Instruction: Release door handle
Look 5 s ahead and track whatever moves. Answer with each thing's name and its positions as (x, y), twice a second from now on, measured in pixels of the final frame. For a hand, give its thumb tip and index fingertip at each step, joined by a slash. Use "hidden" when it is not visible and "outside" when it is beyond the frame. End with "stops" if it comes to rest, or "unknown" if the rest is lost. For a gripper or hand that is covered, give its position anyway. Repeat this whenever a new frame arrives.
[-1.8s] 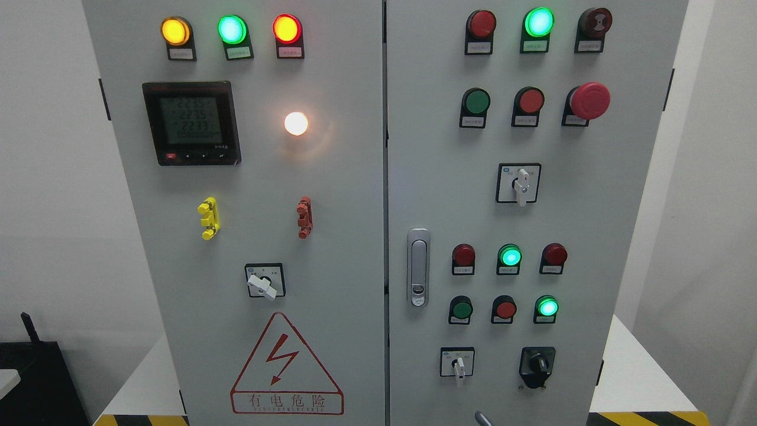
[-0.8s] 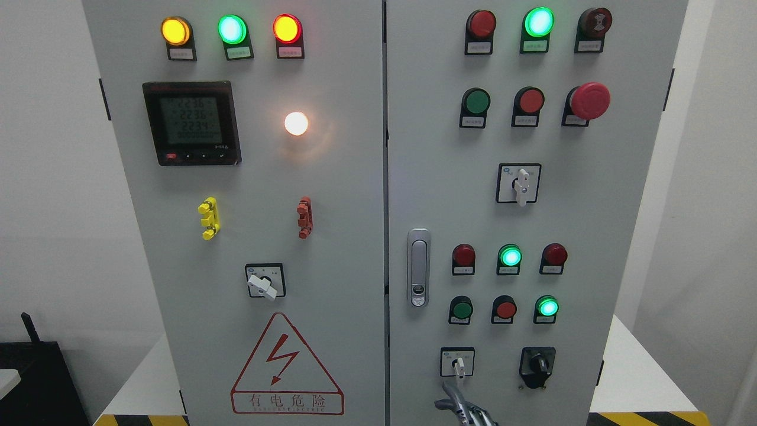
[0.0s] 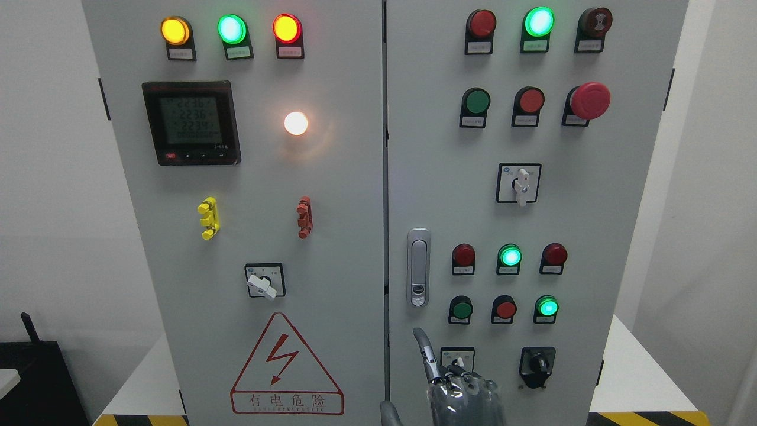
grey robot hand: (386, 405)/(418, 330) (387, 384)/(416, 314) (389, 370)/(417, 302) (390, 366)/(418, 299) (390, 367)/(418, 299) (390, 368)/(418, 300) (391, 368)/(419, 301) (392, 365)/(420, 299) (397, 364)/(424, 309) (404, 364)/(430, 323) (410, 361)/(435, 333)

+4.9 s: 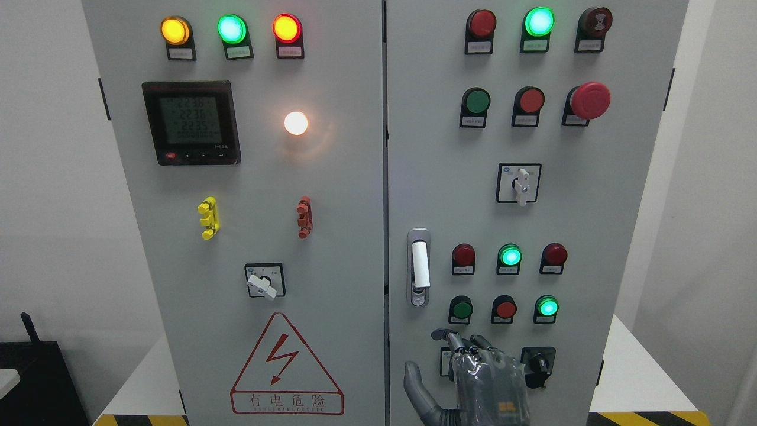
grey robot hand: (410, 364)/(434, 335) (410, 345)/(442, 323) (407, 328)/(444, 311) (400, 313)/(435, 297) (400, 303)/(436, 289) (401, 294)/(437, 281) (402, 289)/(438, 277) (403, 288)/(439, 276) stops

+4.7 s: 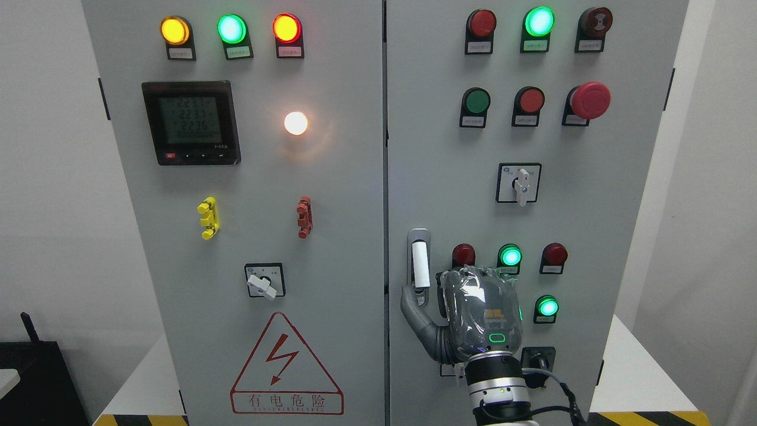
grey robot hand: (407, 286)/(440, 275) (409, 285)/(441, 276) (412, 284)/(444, 276) (414, 283)/(446, 276) (417, 283)/(451, 277) (421, 284)/(456, 278) (425, 284)/(459, 278) (429, 283)/(463, 278) (435, 283)/(467, 277) (440, 281)/(470, 275) (444, 278)/(474, 271)

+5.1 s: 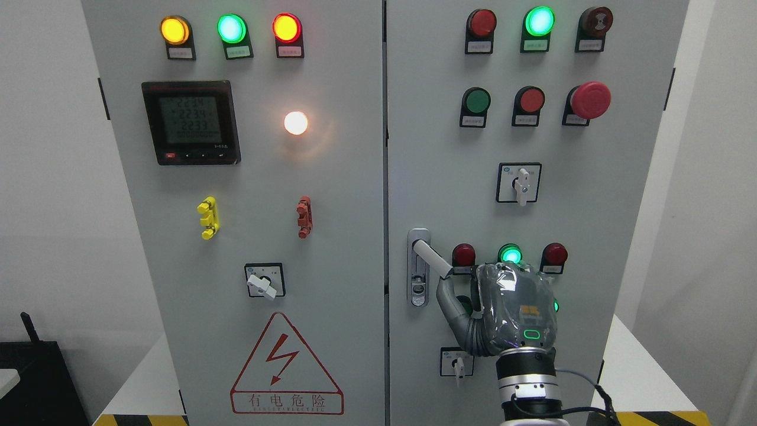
grey robot hand: (445, 277)/(474, 270) (446, 275)/(476, 267) (448, 273)/(477, 264) (449, 271)/(479, 262) (451, 266)/(481, 257) (450, 272)/(480, 264) (450, 277)/(479, 271) (458, 307)/(487, 301) (485, 310)/(511, 292) (501, 300)/(530, 264) (511, 295)/(548, 236)

